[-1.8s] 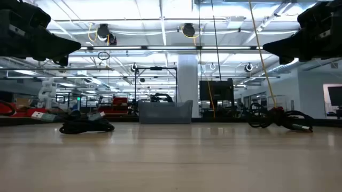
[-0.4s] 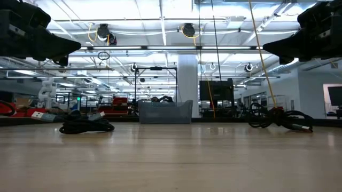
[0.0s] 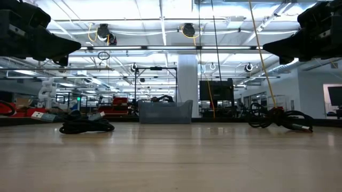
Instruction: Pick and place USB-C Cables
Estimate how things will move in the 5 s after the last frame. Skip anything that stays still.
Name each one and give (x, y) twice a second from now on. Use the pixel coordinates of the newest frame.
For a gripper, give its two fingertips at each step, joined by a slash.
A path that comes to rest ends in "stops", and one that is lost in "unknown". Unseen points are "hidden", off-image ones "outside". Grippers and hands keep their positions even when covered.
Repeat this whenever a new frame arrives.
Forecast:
robot's left gripper: (80, 46)/(80, 46) (80, 46)/(80, 46) (80, 46)/(80, 46) (80, 46)/(80, 46) (80, 46)/(80, 46) (80, 46)/(80, 46) (81, 46)/(80, 46) (81, 46)/(80, 46) (80, 46)/(80, 46) (81, 42)/(81, 42) (78, 15)/(78, 14)
robot's right gripper: (265, 58)/(265, 58) (265, 58)/(265, 58) (265, 58)/(265, 58) (264, 55)/(264, 55) (261, 36)/(261, 36) outside outside outside outside outside outside

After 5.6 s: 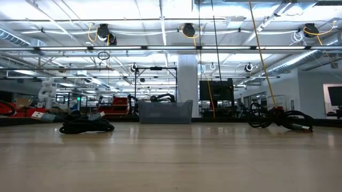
robot's right gripper: outside outside outside outside outside outside (258, 33)/(258, 33) (275, 71)/(275, 71) (265, 76)/(265, 76) (265, 99)/(270, 99) (260, 121)/(268, 121)

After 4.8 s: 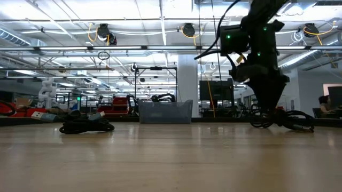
loosely bundled black USB cable: (281, 118) (283, 118) (288, 118) (289, 112) (285, 100) (298, 74) (278, 49) (258, 24) (243, 4) hidden hidden
robot's right gripper: (265, 114)/(272, 114) (269, 128)/(274, 127) (268, 128)/(271, 128) (268, 118)/(269, 118) (269, 104)/(269, 104) (278, 79)/(279, 79) (266, 41)/(266, 42) (258, 11)/(258, 12) outside outside outside

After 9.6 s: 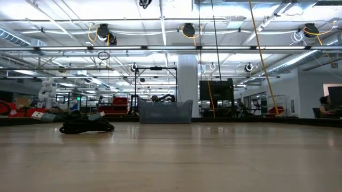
loosely bundled black USB cable: (145, 2) (159, 10) (165, 43) (170, 74) (173, 95) (173, 99) (175, 100) (176, 100) (174, 99) (173, 98) (171, 103)
robot's left gripper: outside outside (170, 30)/(171, 29) (176, 68)/(177, 68) (173, 85)/(174, 85) (172, 93)/(172, 92) (172, 93)/(173, 93) (175, 92)/(177, 91) (181, 97)/(184, 97) (178, 90)/(178, 90) (174, 98)/(174, 98)
robot's right gripper: outside outside outside outside outside outside/(216, 4) stops

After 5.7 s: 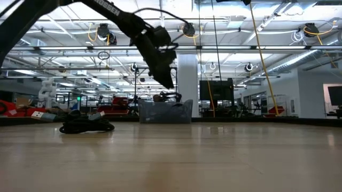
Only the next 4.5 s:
robot's left gripper: (169, 87)/(172, 86) (153, 50)/(156, 43) outside outside outside outside outside outside outside (96, 24)/(95, 23)
robot's right gripper: outside/(216, 4) (217, 2)/(220, 10) outside/(221, 4) outside outside outside outside outside outside outside

